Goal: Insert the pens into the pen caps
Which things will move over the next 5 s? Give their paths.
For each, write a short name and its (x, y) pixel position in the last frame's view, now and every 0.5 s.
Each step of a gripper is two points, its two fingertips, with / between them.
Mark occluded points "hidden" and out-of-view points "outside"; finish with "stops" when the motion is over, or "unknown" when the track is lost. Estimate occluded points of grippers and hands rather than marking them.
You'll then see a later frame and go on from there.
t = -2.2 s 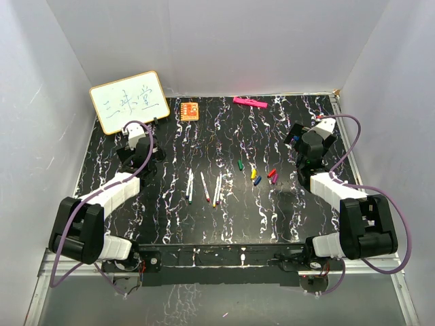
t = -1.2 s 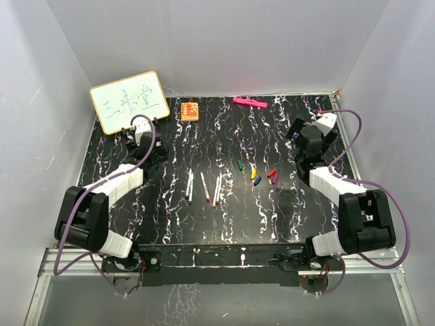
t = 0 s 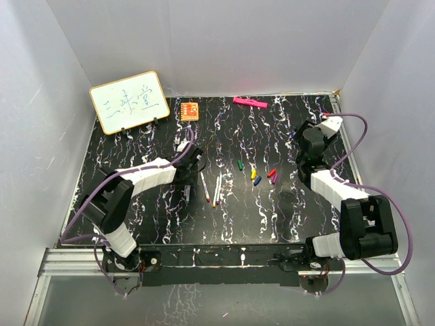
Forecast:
white pen with blue tip: (186, 184) (179, 183) (176, 183) stops
robot's left gripper: (178, 182)/(190, 182) (180, 173)/(192, 173) (172, 174)/(184, 173) (163, 180)/(174, 179) (165, 185)/(178, 183) (169, 184)/(179, 184) (173, 186)/(181, 186) (174, 188)/(180, 187) (177, 188)/(177, 188) stops
robot's right gripper: (306, 128)/(318, 134) (304, 129)/(316, 134) (300, 131)/(311, 136) (299, 132)/(310, 137) (299, 132)/(310, 137) (300, 133)/(310, 138) (301, 132)/(311, 137) (301, 131)/(311, 136) (301, 133)/(309, 137) (290, 147)/(295, 148) (265, 162)/(269, 163)

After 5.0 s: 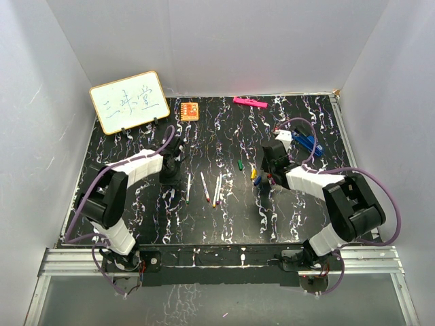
white pen with blue tip: (173, 185) (172, 183) (170, 181) (170, 181) (171, 178) (173, 174) (195, 161) (216, 159) (222, 159) stops
blue pen cap: (257, 181) hidden hidden hidden hidden hidden hidden (232, 130) (228, 127) (227, 128) (226, 130)
robot's left gripper: (175, 188)/(175, 188) (172, 188)/(172, 188) (171, 187)/(171, 187) (170, 187)/(170, 187) (169, 187)/(169, 187) (174, 176)/(174, 176) (195, 164)/(195, 164) (216, 161)/(216, 161) (223, 162)/(223, 162) stops
robot's right gripper: (266, 162)/(269, 162) (255, 175)/(262, 176) (258, 177)/(264, 179) (259, 178)/(263, 179) (257, 177)/(257, 177) (253, 153)/(253, 153) (244, 128)/(244, 128) (233, 124)/(233, 124) (229, 123)/(230, 123) stops

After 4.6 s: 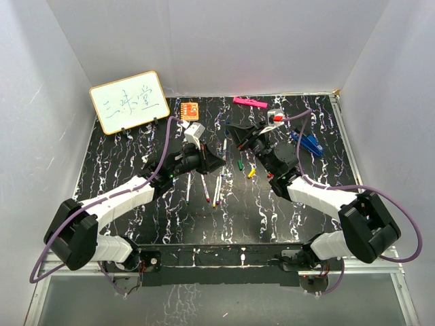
white pen with blue tip: (224, 157) (224, 157) (223, 156) (222, 156) (222, 155) (220, 154) (217, 153) (212, 153) (205, 153) (189, 147) (181, 148)
blue pen cap: (227, 128) (226, 131) (225, 133) (223, 136) (222, 137) (219, 137) (216, 137) (211, 137) (205, 137) hidden hidden
robot's left gripper: (224, 161)/(225, 161) (225, 161)/(225, 161) (224, 160)/(224, 160) (224, 158)/(224, 158) (223, 155)/(223, 155) (220, 155)/(220, 155) (217, 156)/(217, 156) (214, 150)/(214, 150) (205, 155)/(205, 155) (185, 147)/(185, 147) (181, 153)/(181, 153)
robot's right gripper: (229, 124)/(229, 124) (228, 126)/(228, 126) (227, 126)/(227, 126) (225, 131)/(225, 131) (222, 133)/(222, 133) (219, 135)/(219, 135) (217, 138)/(217, 138) (214, 126)/(221, 124) (233, 103)/(257, 102) (257, 93)/(279, 98) (253, 100)/(275, 104)

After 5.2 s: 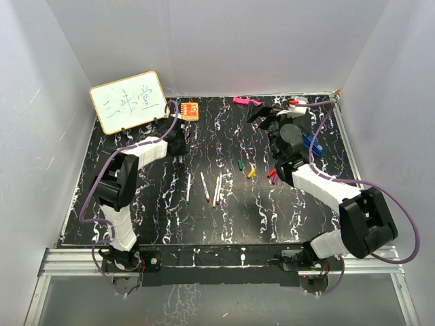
robot's left gripper: (181, 152)/(181, 152) (180, 153)/(182, 153) (178, 147)/(184, 146) (180, 164)/(185, 164) (184, 181)/(189, 181) (186, 188)/(191, 189) (186, 190)/(192, 190) (188, 190)/(191, 190) (189, 191)/(190, 191) (190, 189)/(190, 189) (191, 180)/(192, 180)
robot's right gripper: (252, 101)/(274, 105) (251, 104)/(273, 107) (249, 105)/(271, 108) (249, 117)/(265, 119) (250, 122)/(261, 123) (248, 123)/(262, 124) (248, 123)/(262, 125) (248, 123)/(262, 125) (249, 127)/(262, 129) (247, 145)/(257, 146) (238, 156)/(248, 156)

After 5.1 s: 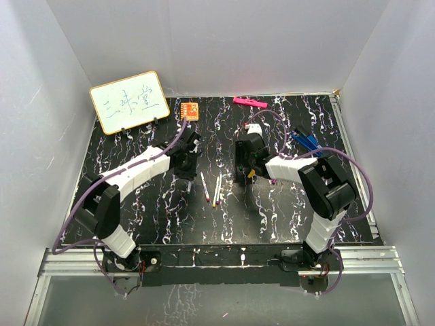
white pen with green tip: (190, 179) (191, 165) (190, 165) (190, 165) (198, 164) (223, 162) (227, 162) (229, 161) (231, 160) (230, 159) (229, 157)
robot's left gripper: (191, 178)/(192, 178) (191, 169)/(192, 169) (190, 168)/(191, 168) (190, 167)/(191, 167) (198, 167)/(198, 167) (225, 163)/(225, 163) (229, 162)/(229, 162) (231, 163)/(231, 163) (232, 162)/(233, 162) (231, 159)/(231, 160) (231, 159)/(231, 159)
robot's right gripper: (237, 158)/(247, 158) (236, 161)/(244, 160) (240, 161)/(241, 161) (240, 161)/(241, 161) (233, 131)/(234, 131) (235, 130)/(236, 130) (235, 126)/(236, 126) stops

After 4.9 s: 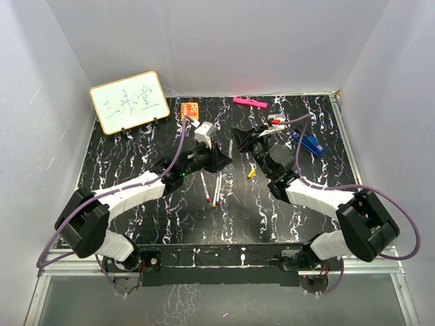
white pen with green tip: (229, 157) (230, 157) (229, 157) (228, 156) (226, 155) (222, 154) (219, 153) (213, 151) (205, 150) (194, 149) (190, 149)
green pen cap: hidden hidden hidden (228, 139) (225, 138) (221, 140) (216, 138) (211, 136) (205, 133) hidden hidden
robot's left gripper: (231, 159)/(231, 159) (231, 159)/(232, 159) (230, 157)/(231, 157) (230, 157)/(230, 157) (226, 153)/(227, 153) (221, 154)/(222, 154) (218, 154)/(219, 154) (212, 149)/(213, 149) (204, 158)/(205, 158) (192, 146)/(193, 146) (190, 149)/(191, 149)
robot's right gripper: (233, 126)/(234, 126) (233, 126)/(234, 126) (233, 127)/(233, 127) (229, 133)/(229, 133) (225, 134)/(225, 134) (222, 137)/(223, 137) (216, 139)/(217, 138) (211, 134)/(219, 132) (233, 112)/(247, 111) (237, 122)/(251, 121) (237, 123)/(251, 122)

